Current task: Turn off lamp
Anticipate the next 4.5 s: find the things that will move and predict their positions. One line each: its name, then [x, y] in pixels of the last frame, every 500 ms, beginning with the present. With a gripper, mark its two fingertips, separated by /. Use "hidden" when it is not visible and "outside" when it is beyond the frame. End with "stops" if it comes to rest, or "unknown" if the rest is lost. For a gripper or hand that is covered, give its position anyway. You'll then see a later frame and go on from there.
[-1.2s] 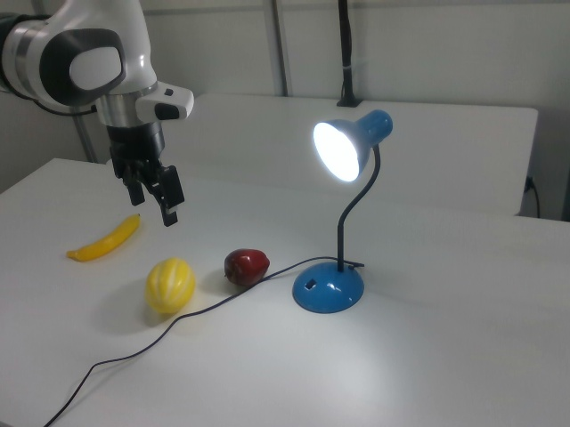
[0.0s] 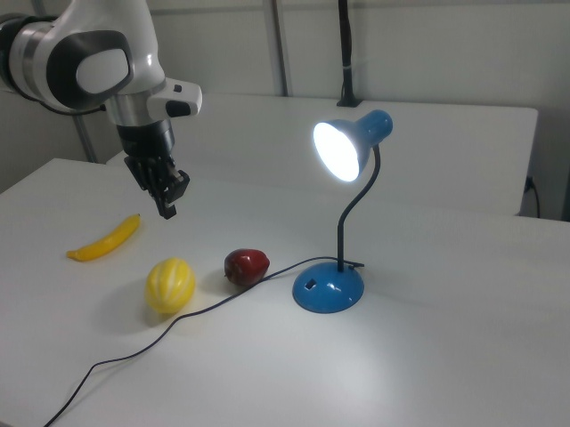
robot gripper: [170, 216]/[163, 213] [221, 225]/[215, 222] [271, 233]/[267, 231] [301, 258]/[297, 256] [309, 269]/[305, 267] [311, 279]/[307, 276] [308, 287]/[305, 285] [305, 292]/[301, 289] [271, 285]/[267, 282] [233, 275]/[229, 272]

